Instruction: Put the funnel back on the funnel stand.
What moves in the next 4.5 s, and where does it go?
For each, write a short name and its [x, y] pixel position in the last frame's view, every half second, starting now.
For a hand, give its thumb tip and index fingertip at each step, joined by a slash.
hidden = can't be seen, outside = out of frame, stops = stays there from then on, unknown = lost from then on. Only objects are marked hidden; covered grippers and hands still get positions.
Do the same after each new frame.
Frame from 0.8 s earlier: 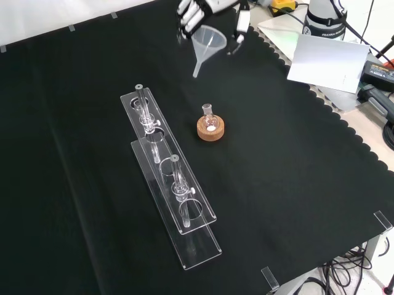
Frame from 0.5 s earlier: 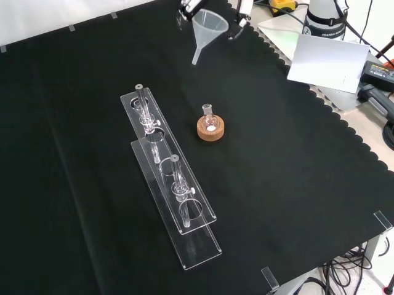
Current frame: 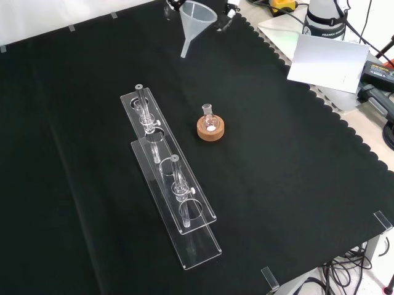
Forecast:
translucent plastic funnel: [196, 23] [175, 29] [162, 43] [148, 57] [134, 71] [135, 75] [137, 80] [142, 88] [140, 96] [135, 103]
white five-fingered robot hand: [219, 30]/[172, 15] [199, 34]/[150, 21] [185, 48]/[136, 36] [171, 61]/[123, 52] [157, 74]/[110, 67] [158, 75]/[111, 70] [161, 79]/[113, 75] [165, 87]/[116, 86] [167, 90]/[111, 90] [179, 86]/[110, 80]

